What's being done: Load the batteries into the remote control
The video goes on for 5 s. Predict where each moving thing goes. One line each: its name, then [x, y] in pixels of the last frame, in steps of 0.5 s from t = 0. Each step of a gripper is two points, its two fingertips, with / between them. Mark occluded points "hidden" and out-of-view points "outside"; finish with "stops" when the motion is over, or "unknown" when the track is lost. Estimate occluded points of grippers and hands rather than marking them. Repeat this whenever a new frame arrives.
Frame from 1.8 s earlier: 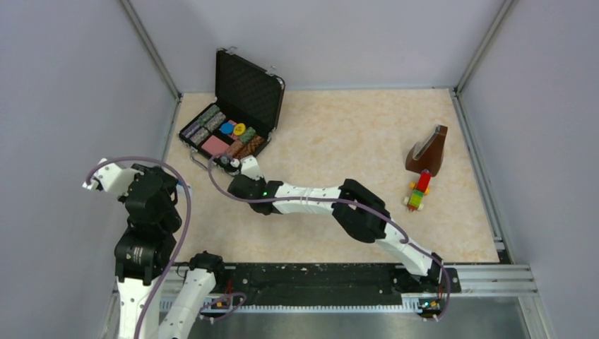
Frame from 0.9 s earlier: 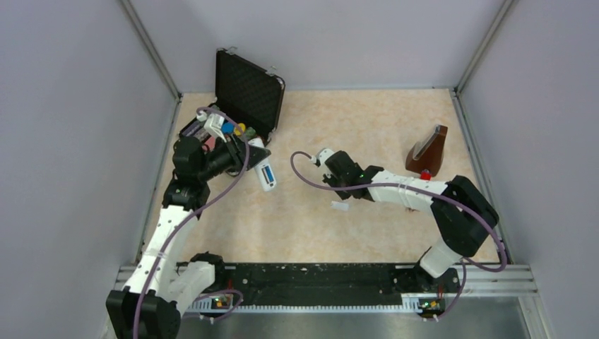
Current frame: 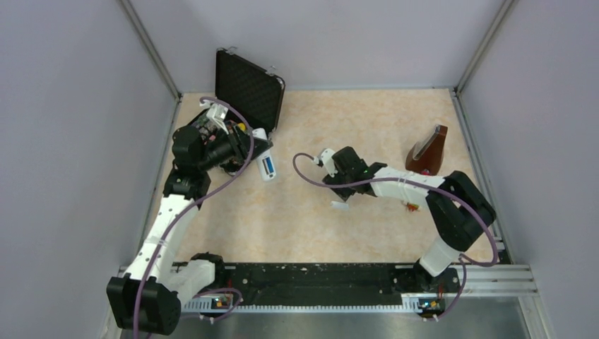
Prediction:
white remote control: [264, 155] [256, 146] [250, 155] [248, 157] [247, 159] [246, 159] [243, 159] [241, 158] stops
robot's left gripper: [268, 140]/[271, 141] [256, 133]/[260, 132] [248, 139]/[252, 138] [247, 142]/[251, 141] [245, 143]/[250, 142] [243, 144]/[248, 143] [242, 145]/[247, 144] [238, 142]/[243, 141] [235, 143]/[240, 142] [226, 142]/[232, 140] [225, 142]/[231, 140]
robot's right gripper: [340, 191]/[349, 181] [334, 165]/[346, 167] [337, 191]/[341, 203] [344, 177]/[344, 189] [347, 175]/[347, 185] [347, 174]/[347, 186] [346, 178]/[346, 190] [344, 179]/[344, 187] [349, 182]/[349, 191] [352, 184]/[352, 190] [351, 186]/[351, 188]

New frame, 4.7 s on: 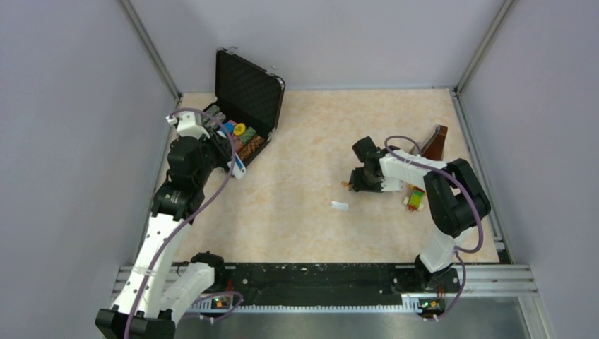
white remote control: [232, 158] [242, 162] [253, 165] [271, 164] [286, 159] [287, 141] [287, 125] [288, 117] [294, 120] stops
orange battery: [348, 184] [346, 182] [344, 179] [326, 154] [310, 132] [320, 120] [315, 121] [311, 120] [312, 115] [309, 117] [308, 119]
robot's left gripper: [226, 142]/[231, 140] [225, 142]/[230, 140] [247, 151]/[252, 150] [277, 147]/[280, 148] [291, 144]/[292, 144] [282, 123]/[284, 122] [276, 112]/[278, 110] [278, 108]/[278, 106] [284, 110]/[285, 108] stops
robot's right gripper: [352, 185]/[352, 190] [351, 185]/[351, 186] [348, 180]/[349, 181] [340, 137]/[341, 137] [313, 124]/[313, 124] [326, 112]/[327, 112] [322, 115]/[322, 115] [318, 118]/[318, 119] [318, 114]/[318, 115] [316, 117]/[317, 118] [314, 117]/[314, 118]

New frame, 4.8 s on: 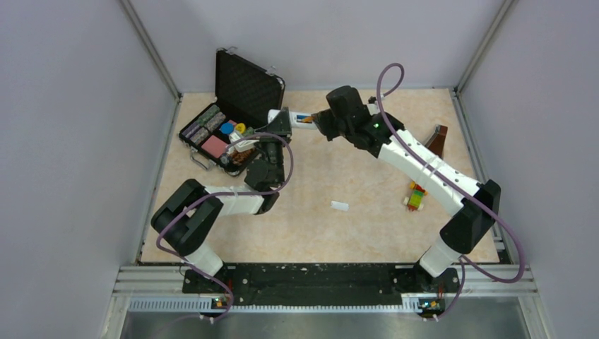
white remote control: [293, 119] [293, 120] [293, 120] [292, 121] [291, 130] [302, 157] [312, 184] stops
orange battery: [308, 119] [307, 119] [305, 119] [303, 121] [303, 132] [309, 160] [314, 187] stops
robot's left gripper: [284, 110]/[285, 108] [285, 110]/[286, 108] [283, 112]/[283, 110] [280, 113]/[280, 110] [282, 121]/[282, 118] [299, 145]/[299, 141] [317, 171]/[318, 167] [323, 168]/[323, 165] stops
robot's right gripper: [314, 118]/[314, 118] [313, 116]/[314, 120] [312, 115]/[314, 121] [327, 116]/[329, 123] [363, 119]/[367, 123] [339, 136]/[345, 132] [320, 172]/[323, 165] [314, 189]/[315, 183] [314, 197]/[314, 192] stops

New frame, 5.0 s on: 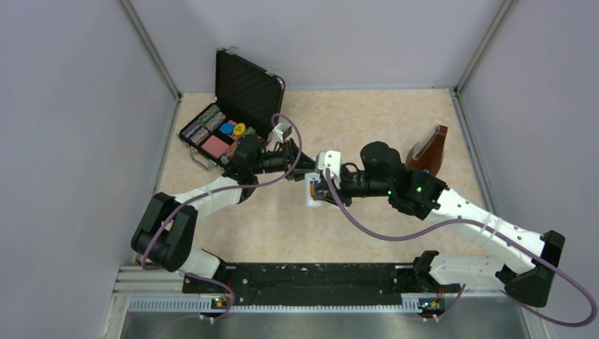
robot's right gripper: [313, 196]/[314, 190] [312, 197]/[313, 191] [313, 200]/[313, 195] [313, 195]/[313, 192] [312, 195]/[314, 188] [312, 197]/[313, 189] [311, 198]/[312, 191] [310, 197]/[310, 194] [309, 197]/[309, 194] [307, 194]/[307, 193] [304, 187]/[304, 186]

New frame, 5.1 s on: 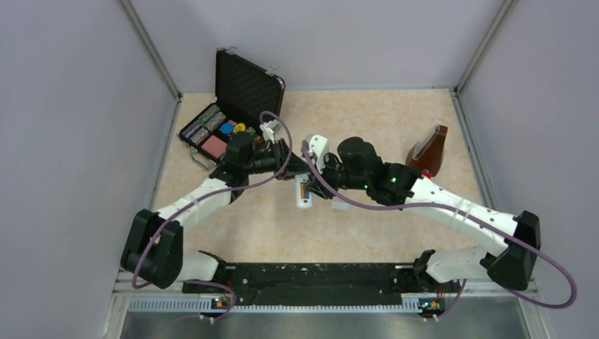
white remote control: [303, 185] [284, 177] [267, 186] [268, 198] [270, 196] [273, 199] [288, 211] [297, 218] stops
orange battery: [302, 191] [286, 186] [272, 192] [270, 200] hidden hidden hidden hidden hidden [305, 221] [305, 221]
robot's left gripper: [312, 170]/[314, 168] [287, 160]/[289, 159] [258, 172]/[259, 169] [259, 182]/[260, 178] [262, 183]/[264, 180] [263, 191]/[268, 177] [240, 204]/[254, 185] [226, 200]/[243, 181] [223, 191]/[242, 175] [228, 192]/[246, 177] [231, 192]/[249, 177]
robot's right gripper: [304, 187]/[307, 182] [322, 158]/[333, 155] [328, 196]/[342, 193] [280, 199]/[295, 186] [271, 208]/[282, 191] [274, 210]/[280, 202] [300, 226]/[304, 216] [304, 227]/[308, 215] [304, 208]/[314, 200] [326, 198]/[330, 198] [329, 202]/[334, 203]

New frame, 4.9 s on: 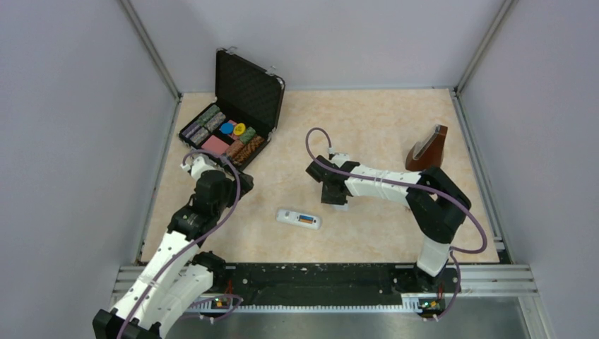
white battery cover: [340, 205] [331, 188] [322, 171] [312, 146] [303, 106] [296, 91] [291, 95] [289, 96] [293, 116] [299, 141] [299, 149]
robot's left gripper: [231, 192]/[249, 177] [231, 194]/[249, 179] [241, 183]/[257, 171] [274, 163]/[282, 157] [282, 98]/[265, 88] [297, 88]/[279, 77] [296, 87]/[282, 81] [283, 90]/[283, 90] [282, 104]/[282, 104] [293, 133]/[293, 133] [295, 144]/[295, 144]
robot's right gripper: [328, 201]/[334, 202] [330, 202]/[331, 202] [321, 187]/[321, 187] [309, 142]/[309, 142] [304, 100]/[304, 100] [302, 86]/[302, 86] [296, 94]/[295, 94] [297, 94]/[297, 94] [310, 104]/[307, 108] [301, 133]/[310, 135] [302, 150]/[305, 151]

